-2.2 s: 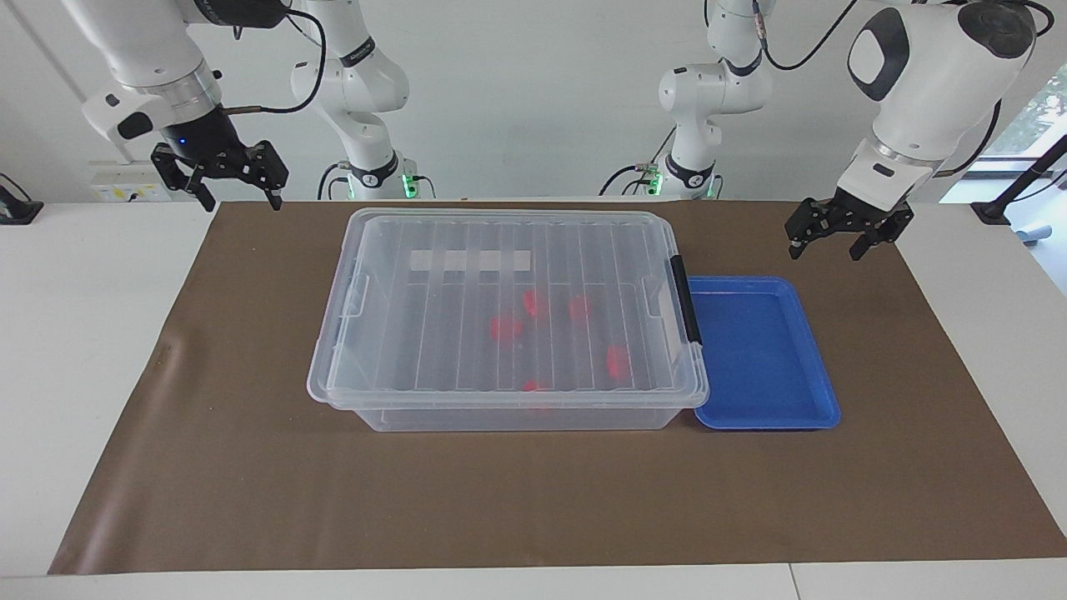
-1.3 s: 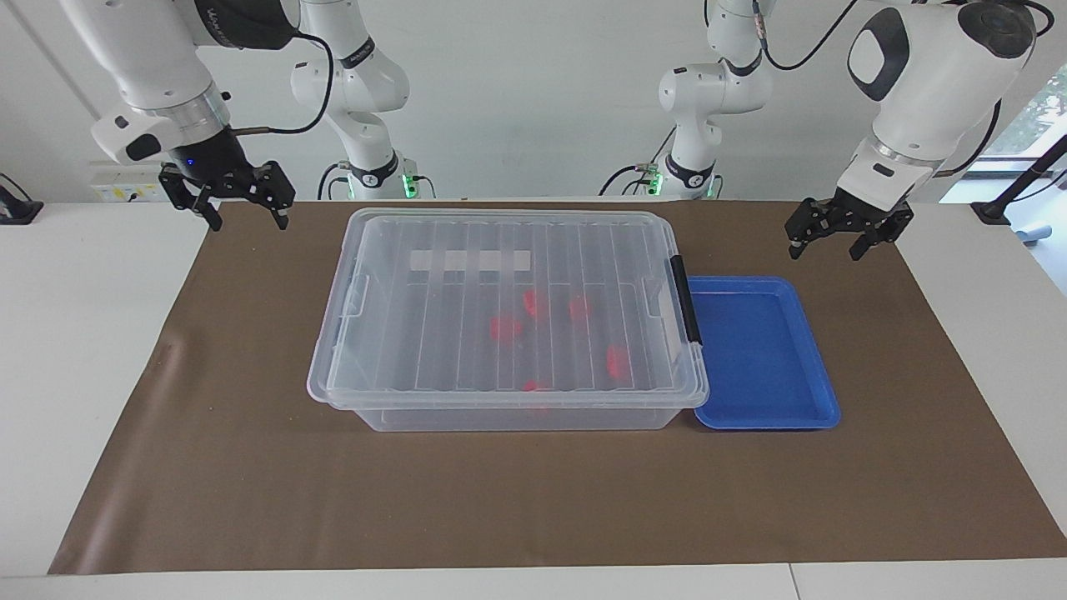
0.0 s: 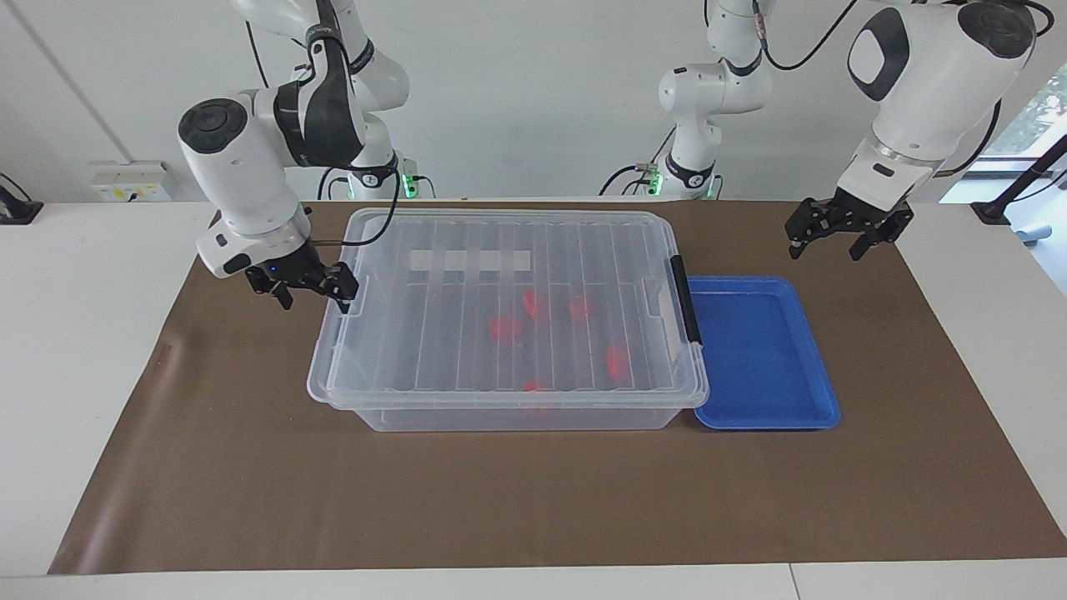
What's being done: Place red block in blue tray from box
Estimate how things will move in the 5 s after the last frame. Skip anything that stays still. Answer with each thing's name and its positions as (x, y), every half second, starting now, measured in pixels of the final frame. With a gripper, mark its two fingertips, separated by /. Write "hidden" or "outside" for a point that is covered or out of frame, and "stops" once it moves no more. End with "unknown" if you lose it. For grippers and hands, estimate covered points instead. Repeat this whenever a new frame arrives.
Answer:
clear plastic lid: (507, 305) (507, 305) (503, 305) (483, 305) (456, 305) (432, 303) (410, 303) (397, 303) (382, 302) stops
robot's left gripper: (800, 253)/(857, 253) (800, 253)/(857, 253) (800, 253)/(857, 253) (800, 253)/(857, 253) (799, 253)/(856, 253) (798, 253)/(855, 253) (794, 253)/(851, 254) (722, 257)/(779, 263) (638, 271)/(691, 283) (602, 323)/(650, 336) (592, 341)/(635, 354)
robot's right gripper: (291, 305)/(344, 310) (297, 305)/(348, 310) (288, 302)/(339, 306) (265, 304)/(316, 306) (240, 304)/(292, 305) (215, 304)/(267, 304) (192, 301)/(246, 301) (180, 299)/(235, 299) (165, 298)/(219, 298) (161, 298)/(217, 298) (158, 264)/(219, 261)

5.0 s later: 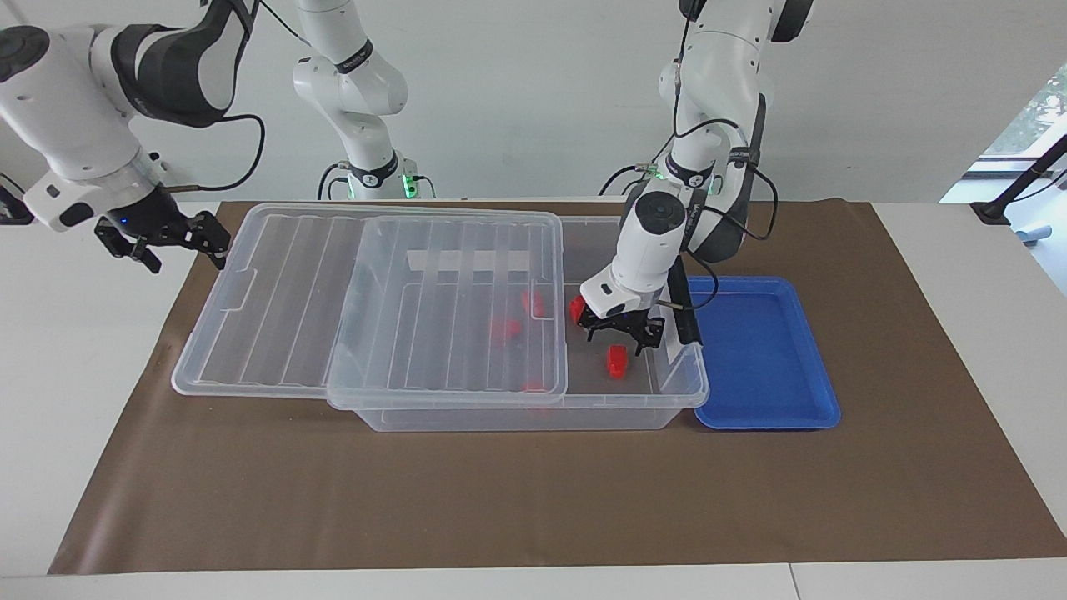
clear plastic lid: (382, 302) (382, 302) (382, 302) (382, 302) (382, 302) (382, 302) (382, 302) (382, 302) (387, 302) (408, 303) (429, 305)
red block: (617, 362) (616, 362) (620, 351) (636, 327) (689, 304) (751, 316) (767, 335) (759, 358) stops
robot's left gripper: (592, 340)/(636, 353) (595, 354)/(633, 363) (607, 361)/(623, 363) (622, 323)/(640, 325) (679, 299)/(698, 299) (757, 310)/(776, 309) (758, 334)/(775, 334) (750, 357)/(767, 358) (742, 356)/(785, 357) (767, 320)/(818, 322) (788, 267)/(844, 269)
robot's right gripper: (158, 268)/(219, 265) (177, 222)/(240, 219) (189, 226)/(251, 223) (189, 226)/(251, 223) (190, 252)/(220, 249) (172, 278)/(172, 278) (192, 288)/(193, 288) (198, 292)/(199, 292) (211, 295)/(211, 295) (226, 298)/(227, 298) (250, 301)/(251, 301)

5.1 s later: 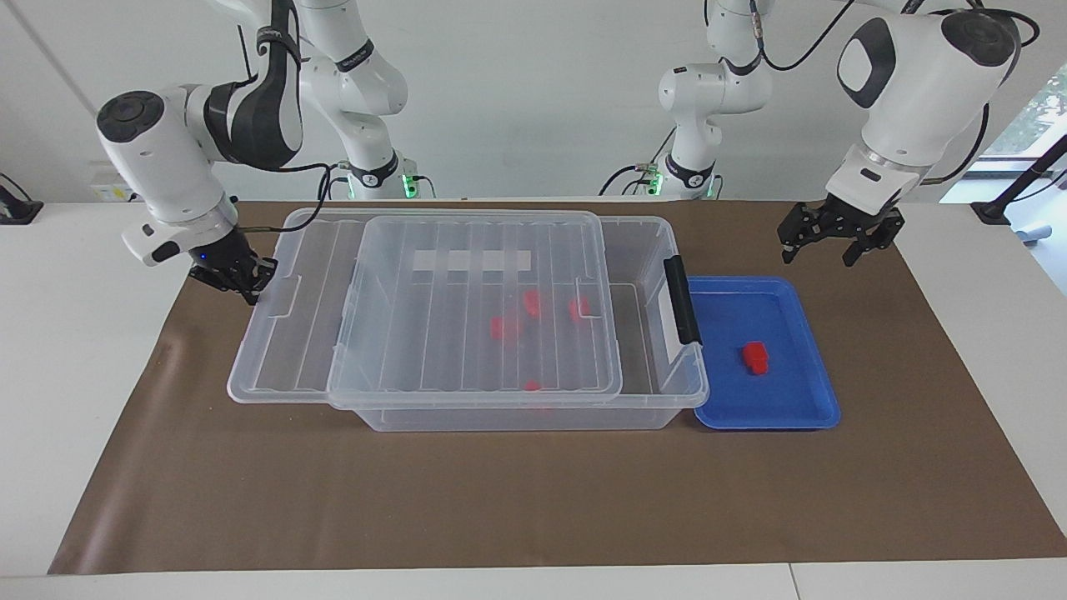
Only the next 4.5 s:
clear plastic lid: (433, 305) (451, 305) (476, 305) (494, 305) (499, 305) (503, 305) stops
robot's left gripper: (792, 258)/(849, 260) (821, 239)/(878, 238) stops
robot's right gripper: (254, 301)/(254, 301) (272, 302)/(272, 302) (295, 303)/(295, 303) (310, 302)/(311, 302) (321, 301)/(321, 301) (323, 301)/(323, 301) (329, 300)/(329, 300) (328, 297)/(329, 298) (269, 229)/(285, 231) (217, 218)/(276, 223)

